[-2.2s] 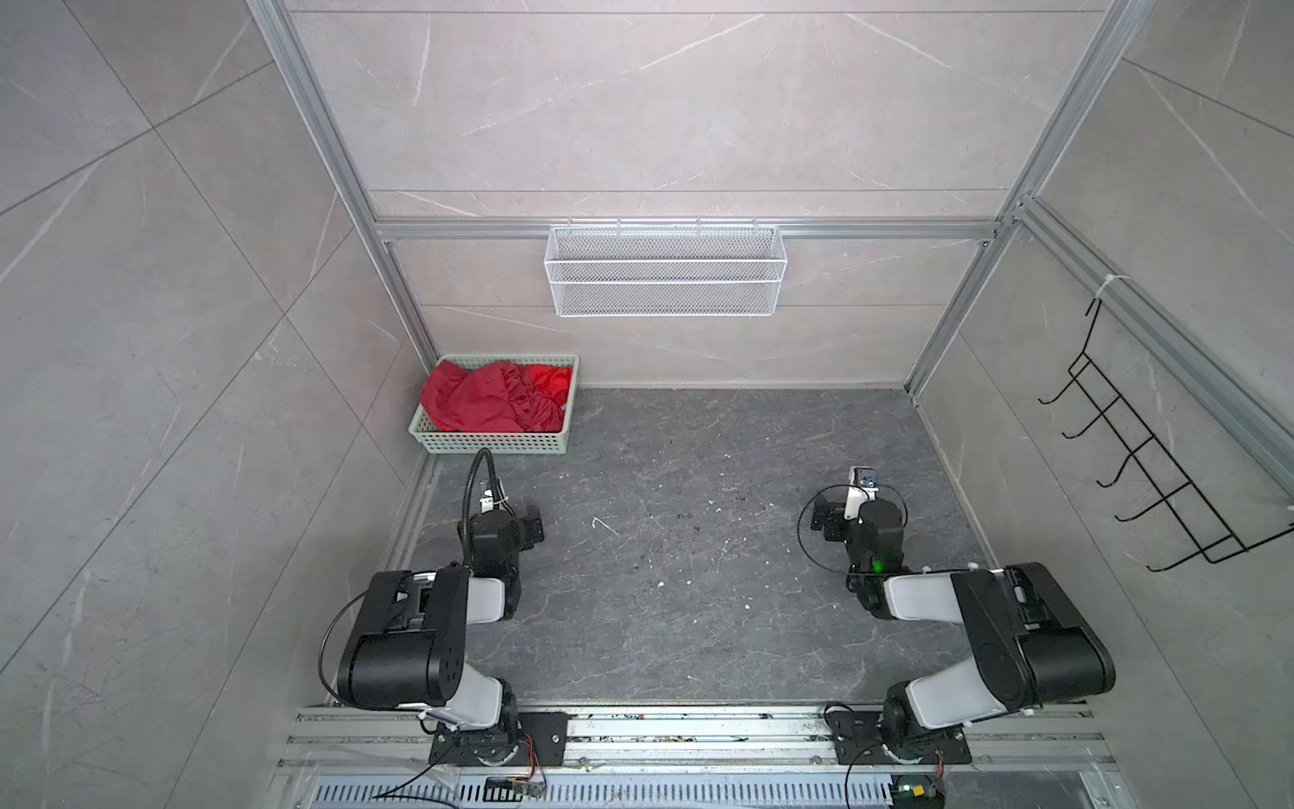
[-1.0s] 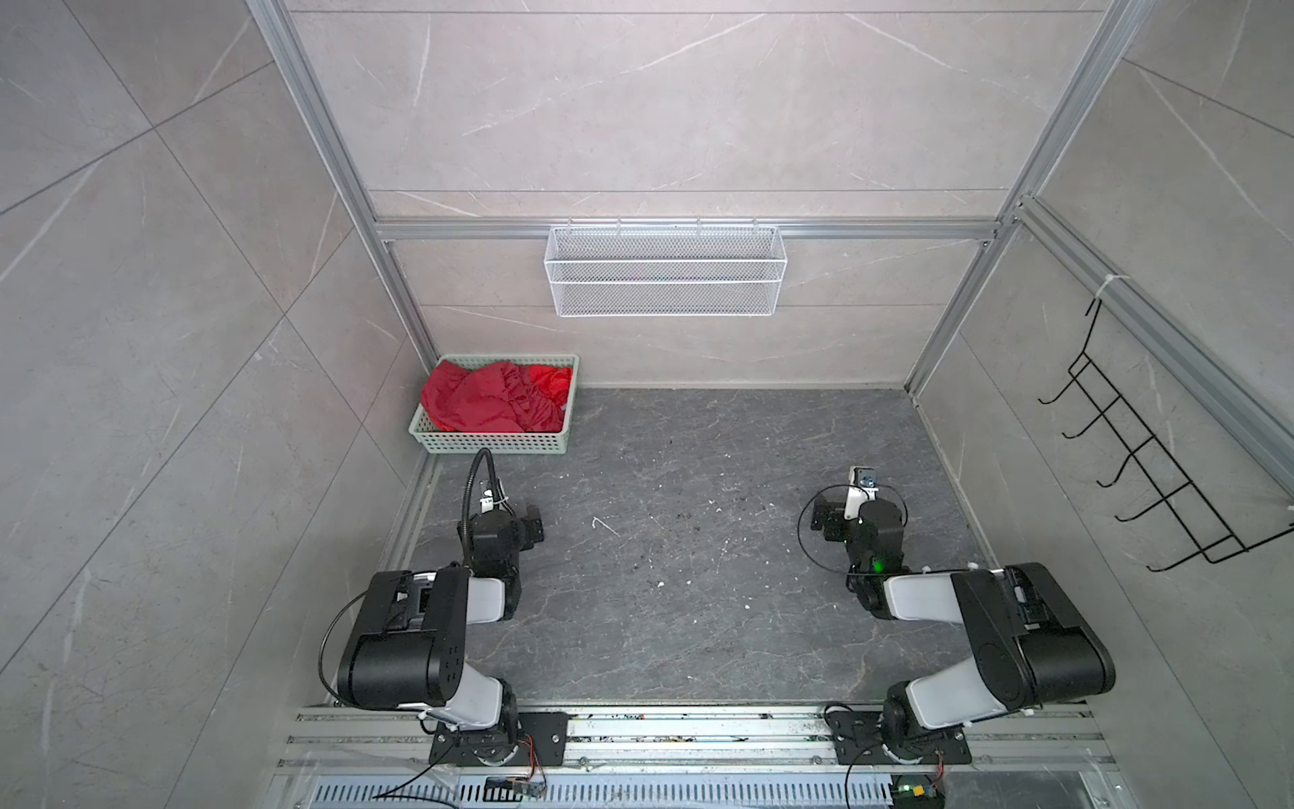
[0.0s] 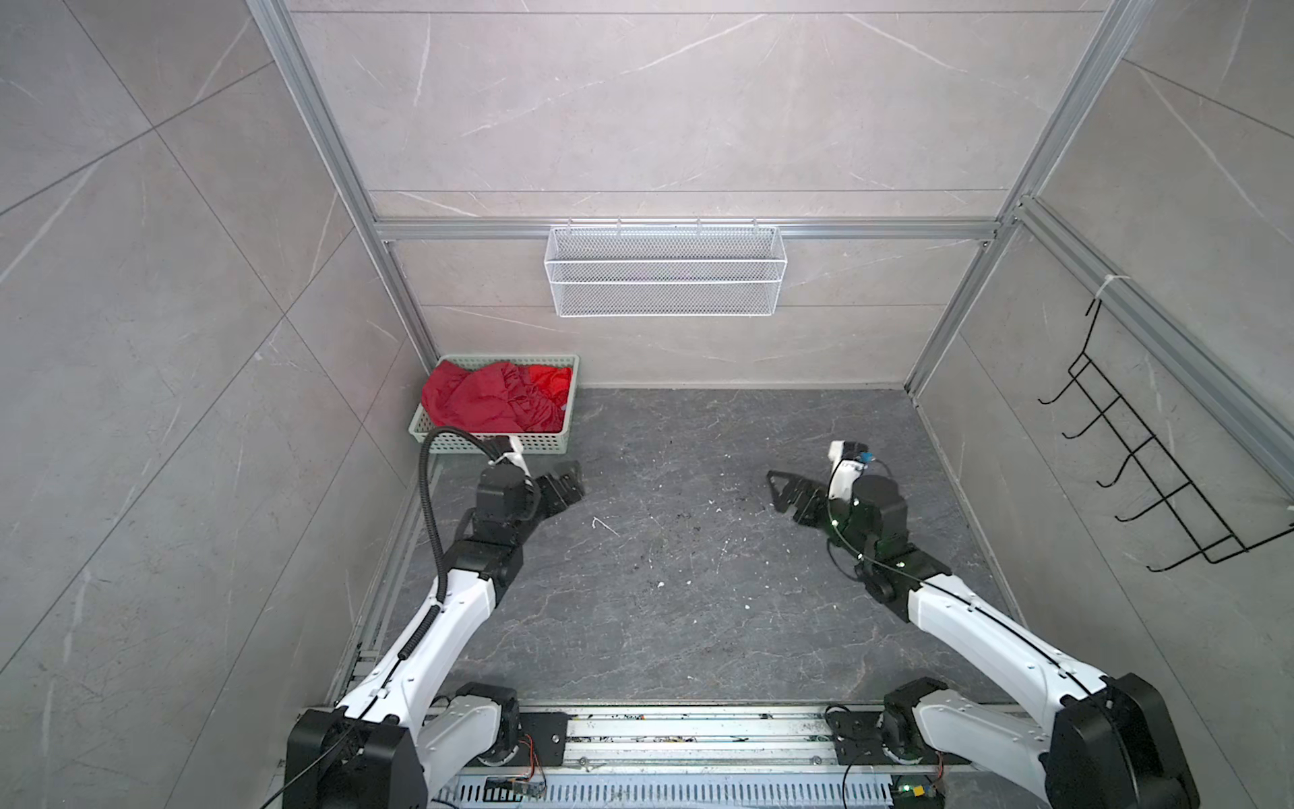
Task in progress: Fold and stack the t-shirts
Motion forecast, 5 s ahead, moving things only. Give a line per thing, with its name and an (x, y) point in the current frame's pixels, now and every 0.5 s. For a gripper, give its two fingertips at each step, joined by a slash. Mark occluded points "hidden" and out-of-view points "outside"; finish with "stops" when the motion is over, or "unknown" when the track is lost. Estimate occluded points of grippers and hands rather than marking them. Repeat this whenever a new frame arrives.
dark red printed t-shirt: (487, 400) (487, 400) (487, 400) (487, 400) (487, 400) (489, 400) (536, 412) (624, 427) (686, 476) (675, 540) (675, 540)
robot's left gripper: (536, 485)/(577, 465) (616, 524)/(653, 501) (545, 468)/(591, 443) (489, 421)/(531, 408) (485, 424)/(516, 414) (505, 417)/(506, 417) (495, 336)/(496, 335) (623, 343)/(625, 343) (691, 406)/(692, 406) (574, 475)/(598, 464) (644, 558)/(669, 558)
robot's right gripper: (770, 473)/(805, 484) (708, 538)/(741, 550) (719, 523)/(759, 540) (669, 503)/(710, 497) (597, 485)/(633, 476) (566, 468)/(602, 461) (600, 464)/(639, 453) (698, 446)/(745, 433) (775, 459)/(833, 453) (729, 496)/(783, 487) (726, 541)/(773, 540)

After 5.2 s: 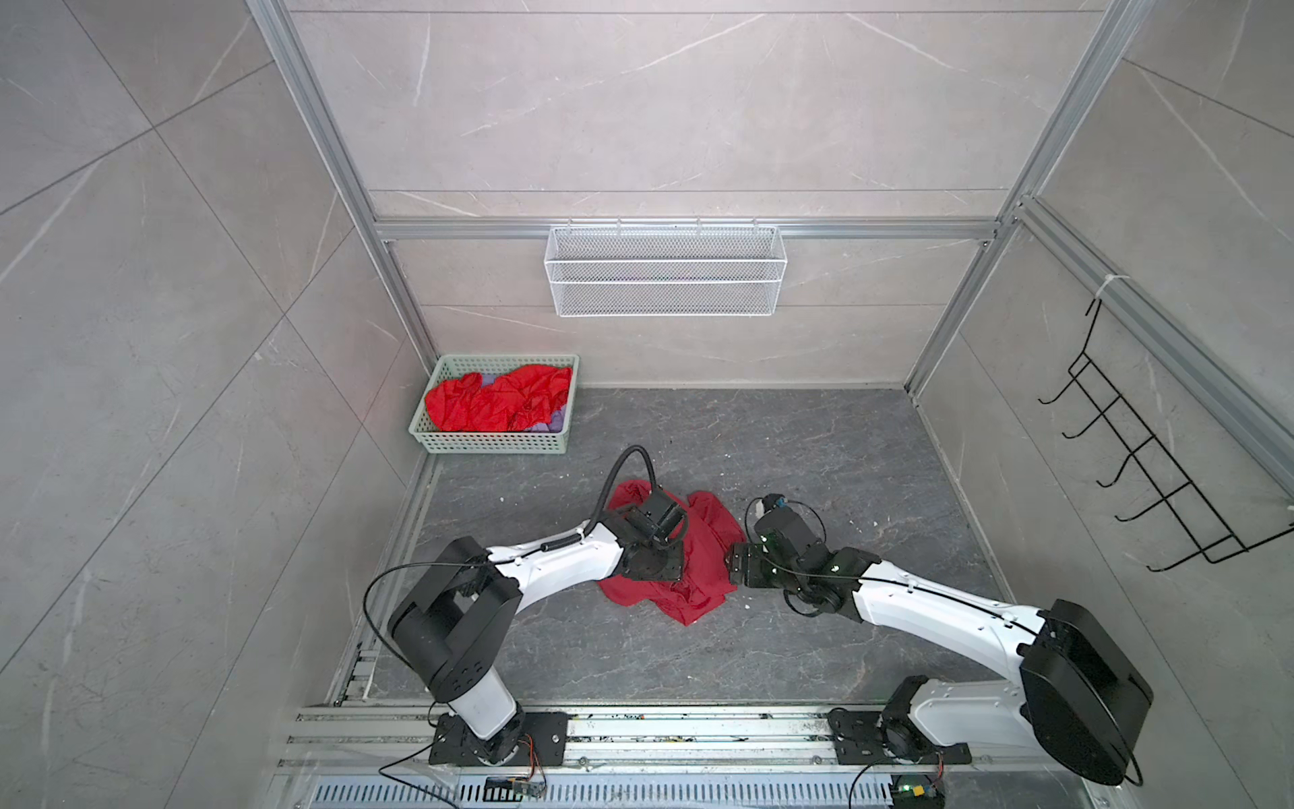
dark red printed t-shirt: (675, 540) (675, 540) (677, 546) (689, 526) (706, 500) (687, 508) (696, 506) (706, 504) stops
robot's left gripper: (657, 567)/(680, 567) (670, 571)/(672, 571) (641, 531)/(642, 531) (555, 454)/(557, 455) (517, 411)/(519, 412) (529, 332)/(531, 332) (610, 363)/(626, 366) (602, 415)/(630, 418) (603, 529)/(630, 525) (620, 539)/(639, 534) (627, 500)/(628, 500)
robot's right gripper: (725, 559)/(767, 560) (712, 581)/(740, 585) (748, 542)/(749, 542) (844, 438)/(846, 438) (917, 415)/(919, 415) (906, 412)/(908, 412) (823, 439)/(837, 440) (812, 452)/(837, 461) (814, 498)/(842, 510) (804, 503)/(820, 513) (841, 464)/(842, 465)

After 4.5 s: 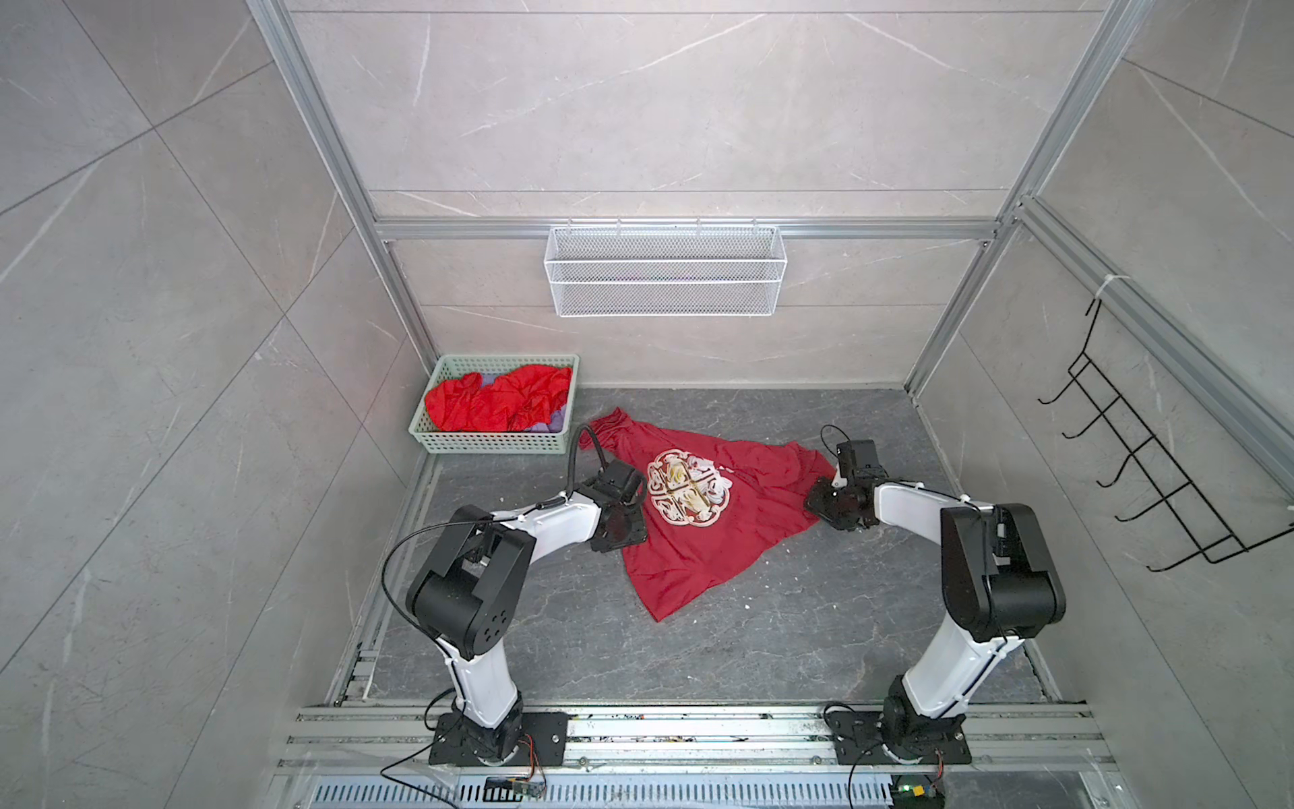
dark red printed t-shirt: (706, 504) (708, 496) (712, 473) (717, 450) (706, 442) (705, 475) stops
robot's left gripper: (620, 539)/(639, 534) (627, 500)/(628, 499) (568, 448)/(570, 448) (599, 388)/(600, 388) (580, 375)/(582, 375) (580, 478)/(597, 470) (598, 521)/(622, 512) (632, 579)/(657, 568) (645, 584)/(654, 579) (648, 583)/(649, 582) (627, 566)/(628, 566)
robot's right gripper: (804, 503)/(820, 513) (841, 464)/(842, 464) (903, 426)/(905, 426) (854, 401)/(855, 402) (891, 396)/(892, 396) (810, 495)/(831, 506) (826, 517)/(851, 530) (820, 523)/(843, 537) (820, 532)/(843, 547) (819, 533)/(833, 543) (838, 528)/(839, 528)

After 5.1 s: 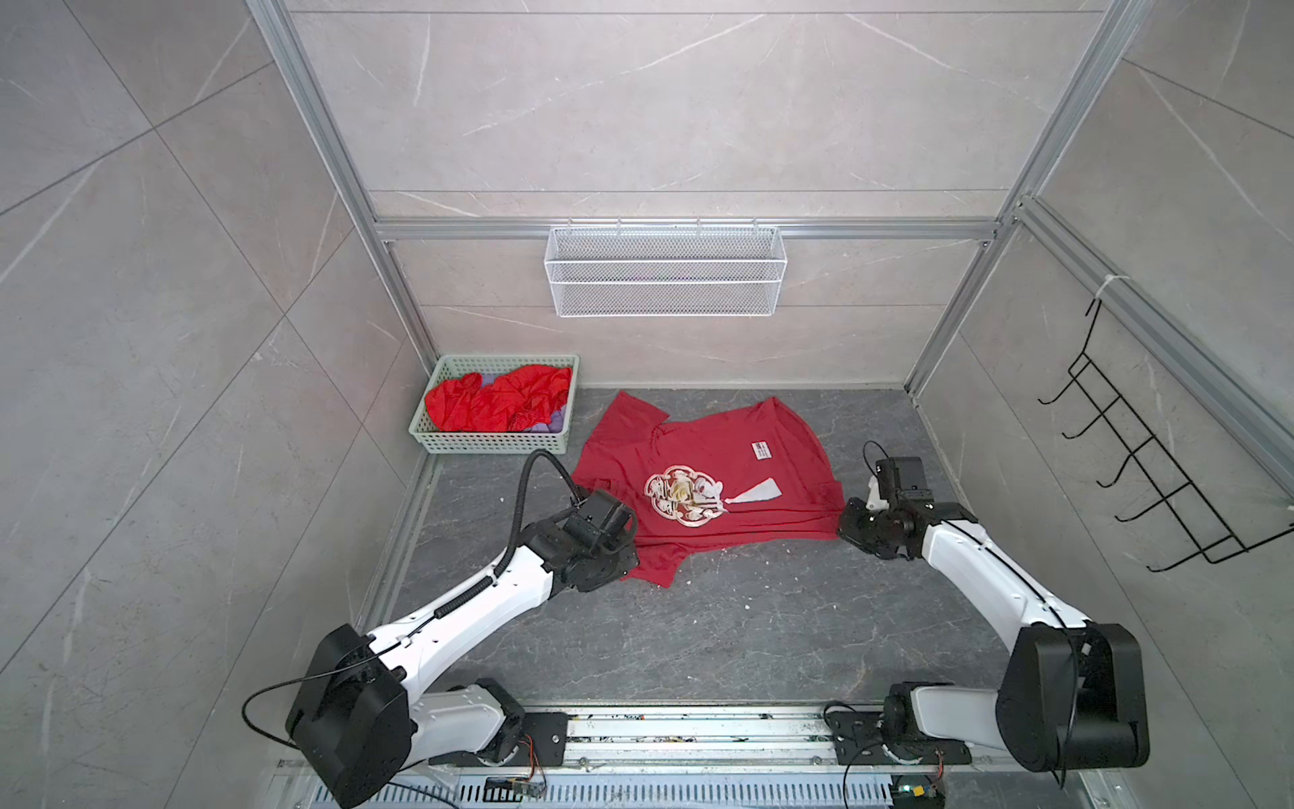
dark red printed t-shirt: (704, 483) (706, 493) (706, 493) (698, 497) (687, 502) (687, 502) (687, 500) (687, 496) (687, 500) (686, 508) (685, 512)
robot's left gripper: (621, 562)/(622, 562) (615, 576)/(616, 576) (618, 576)/(619, 576) (597, 542)/(598, 542) (584, 554)/(585, 554) (592, 555)/(593, 555) (590, 554)/(591, 553) (570, 554)/(571, 553) (562, 557)/(563, 557) (570, 556)/(571, 555) (578, 556)/(579, 556)
robot's right gripper: (840, 529)/(846, 533) (832, 564)/(854, 579) (825, 561)/(828, 564) (848, 500)/(850, 502) (843, 517)/(858, 529) (795, 559)/(810, 569) (786, 562)/(789, 564) (798, 537)/(804, 539) (802, 555)/(806, 556) (792, 554)/(814, 561) (774, 605)/(797, 621)

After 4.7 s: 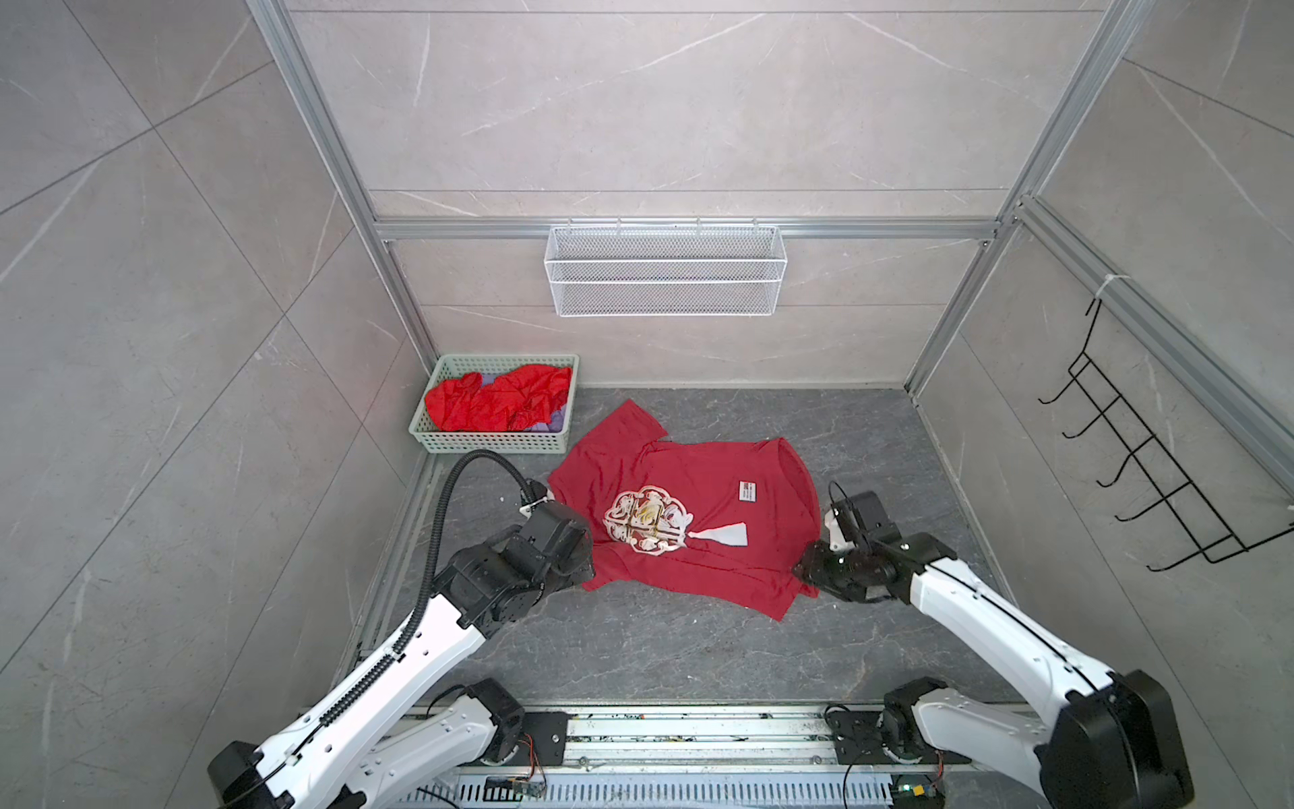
dark red printed t-shirt: (685, 512) (685, 512) (685, 511) (685, 508) (687, 500) (697, 479) (721, 462) (716, 404) (709, 389) (702, 517) (710, 536)
robot's left gripper: (573, 556)/(574, 555) (581, 555)/(582, 554) (571, 552)/(572, 551) (567, 554)/(569, 553) (568, 542)/(569, 542) (560, 428)/(561, 428) (502, 369)/(504, 370) (623, 331)/(624, 332) (589, 397)/(590, 397) (581, 610)/(582, 609) (614, 587)/(614, 587)
robot's right gripper: (792, 571)/(814, 581) (759, 608)/(781, 626) (742, 590)/(764, 610) (747, 570)/(758, 583) (781, 555)/(782, 556) (822, 412)/(824, 412) (918, 348)/(920, 348) (825, 339)/(826, 339) (822, 406)/(823, 406) (792, 565)/(794, 565) (807, 585)/(811, 586)

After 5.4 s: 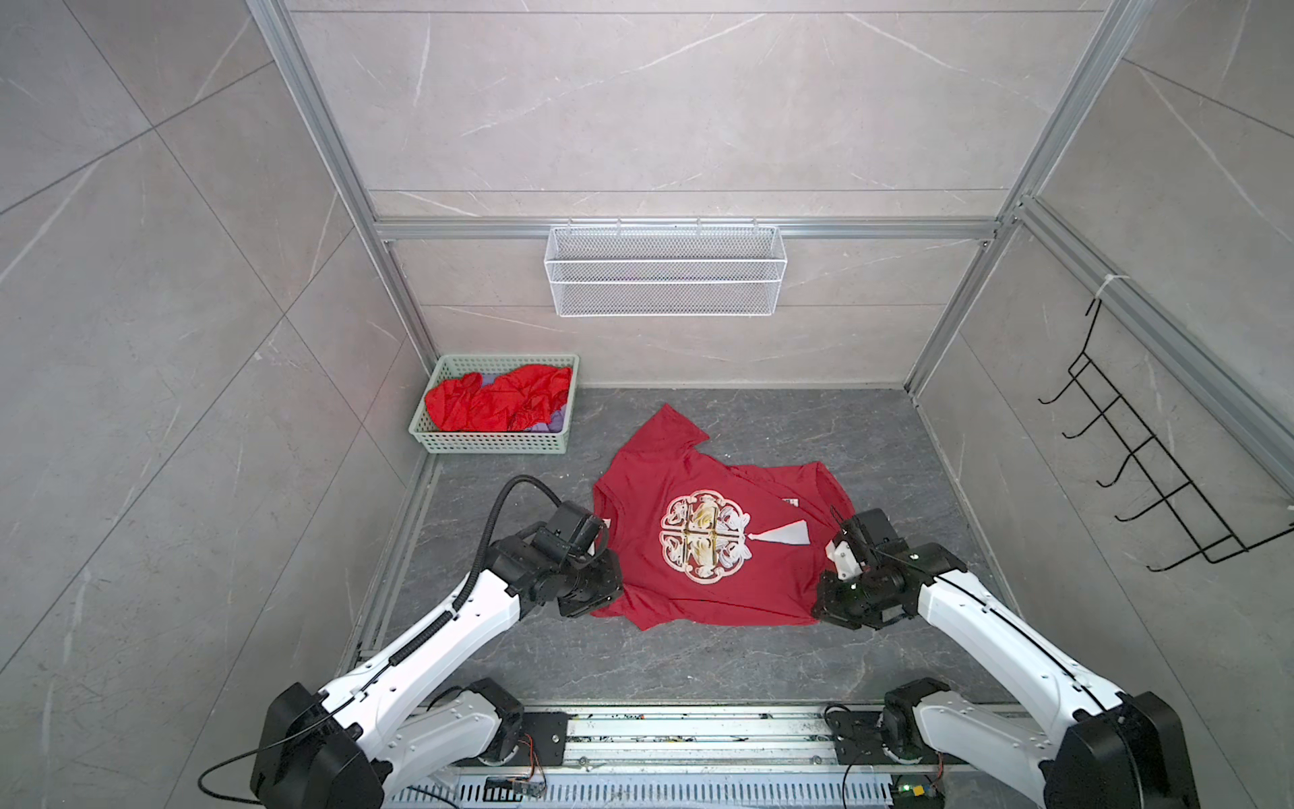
dark red printed t-shirt: (714, 538) (716, 548) (715, 538) (714, 514) (710, 496) stops
robot's left gripper: (620, 592)/(621, 591) (623, 543)/(649, 537) (650, 536)/(671, 532) (640, 496)/(657, 487) (625, 459)/(644, 454) (629, 571)/(652, 574) (641, 587)/(662, 591) (669, 598)/(671, 598) (656, 549)/(682, 544) (631, 590)/(658, 587) (632, 617)/(656, 611)
robot's right gripper: (812, 613)/(818, 615) (813, 552)/(842, 564) (785, 534)/(810, 546) (778, 491)/(799, 503) (783, 456)/(806, 467) (794, 544)/(818, 560) (798, 544)/(821, 561) (802, 549)/(827, 566) (798, 554)/(823, 571) (793, 545)/(817, 562) (796, 542)/(820, 559)

